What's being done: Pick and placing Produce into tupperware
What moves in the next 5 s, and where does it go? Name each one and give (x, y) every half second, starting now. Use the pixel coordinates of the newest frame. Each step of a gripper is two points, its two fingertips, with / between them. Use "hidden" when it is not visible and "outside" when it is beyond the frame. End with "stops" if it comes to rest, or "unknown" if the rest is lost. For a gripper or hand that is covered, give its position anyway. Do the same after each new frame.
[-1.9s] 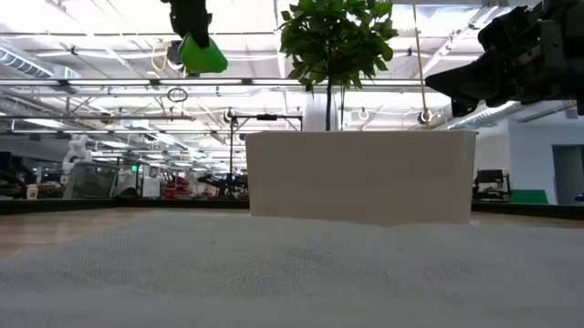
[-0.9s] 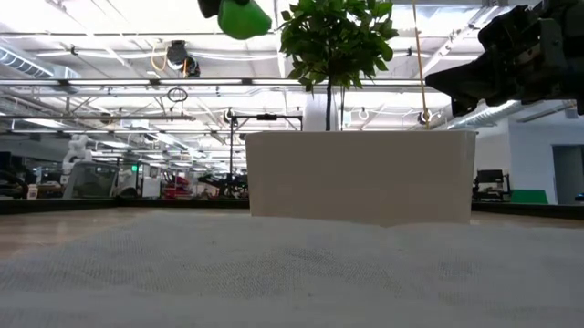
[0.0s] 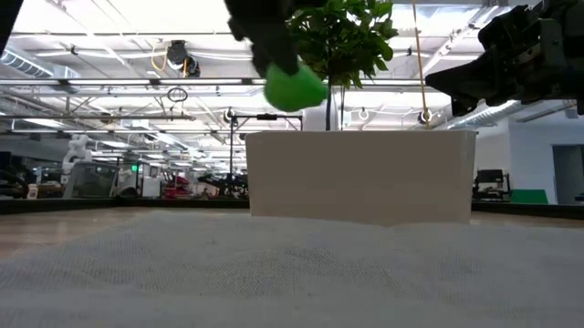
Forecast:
green toy pear: (294, 86) (345, 122) (368, 132) (371, 139) (367, 142) hidden hidden hidden hidden hidden hidden
robot's left gripper: (302, 97)/(297, 75) (352, 124)/(349, 106) (379, 138)/(374, 123) (384, 142)/(378, 129) (383, 144)/(378, 133) (376, 150)/(372, 139) (350, 166)/(344, 156) (341, 171)/(335, 161) (342, 170)/(335, 161) (351, 166)/(347, 156) (353, 165)/(347, 156)

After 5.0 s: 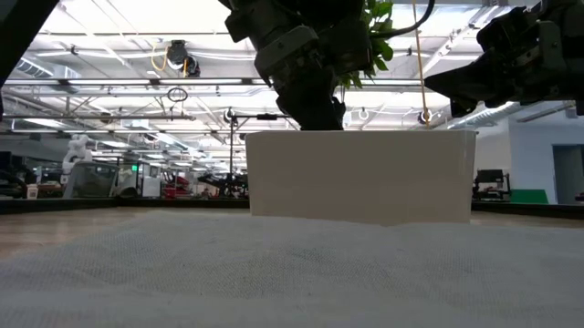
robot's left gripper: (353, 165)/(347, 156) (354, 163)/(345, 156) (369, 153)/(356, 146) (371, 151)/(350, 148) (375, 158)/(351, 158) (374, 176)/(350, 179) (377, 173)/(355, 177) (369, 178)/(345, 180) (370, 176)/(343, 180) (376, 173)/(351, 177) (386, 166)/(363, 171)

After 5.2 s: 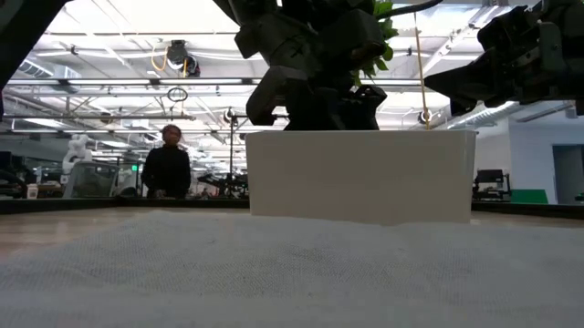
robot's left gripper: (388, 165)/(365, 170) (373, 176)/(351, 178) (372, 176)/(351, 179) (380, 172)/(361, 177) (379, 173)/(361, 178) (383, 170)/(366, 175) (375, 175)/(355, 180) (375, 176)/(354, 180) (375, 176)/(354, 180) (375, 175)/(354, 180) (370, 179)/(348, 184)

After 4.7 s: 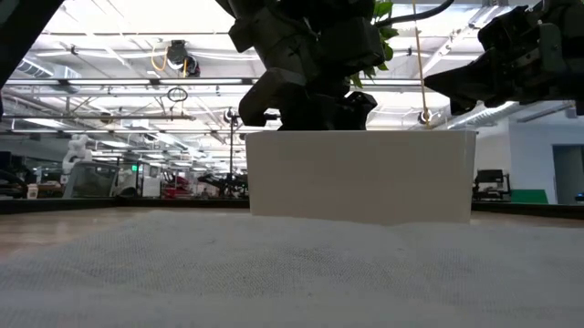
robot's left gripper: (375, 175)/(355, 180) (369, 179)/(348, 184) (369, 179)/(348, 184) (369, 179)/(349, 183) (369, 179)/(349, 183) (357, 185)/(336, 188) (357, 185)/(332, 185) (357, 184)/(332, 185) (371, 175)/(344, 175) (372, 175)/(346, 177) (370, 189)/(344, 192)

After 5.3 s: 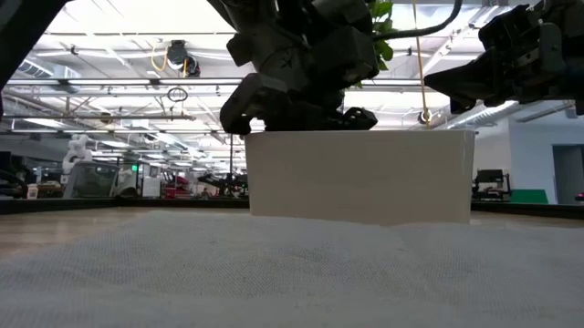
robot's left gripper: (367, 196)/(340, 198) (370, 196)/(343, 199) (373, 196)/(337, 200) (370, 199)/(338, 200) (373, 199)/(336, 201) (375, 186)/(341, 187) (370, 183)/(335, 182) (373, 159)/(339, 157) (369, 125)/(348, 130) (337, 70)/(337, 71) outside

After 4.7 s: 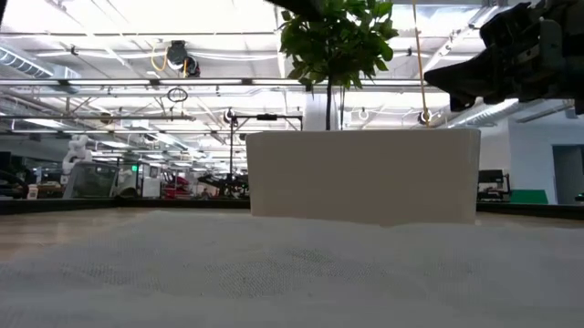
white tupperware container: (363, 177) (363, 177) (363, 177) (363, 177) (363, 177) (364, 177) (369, 177) (377, 176) (385, 176) (396, 176) (405, 176)
robot's left gripper: (323, 23)/(323, 23) outside (221, 5)/(221, 5) (187, 48)/(187, 48) (190, 108)/(190, 108) (242, 146)/(242, 146) (260, 172)/(260, 172) (264, 169)/(264, 169) (267, 152)/(267, 152) (281, 170)/(281, 170) (277, 192)/(277, 192)
robot's right gripper: (425, 77)/(425, 77) (428, 68)/(428, 68) (428, 66)/(428, 66) (428, 66)/(428, 66) (427, 68)/(427, 68) (427, 69)/(427, 69) (427, 69)/(427, 69) (427, 71)/(427, 71) (427, 71)/(427, 71) (427, 71)/(427, 71) (423, 82)/(423, 82)

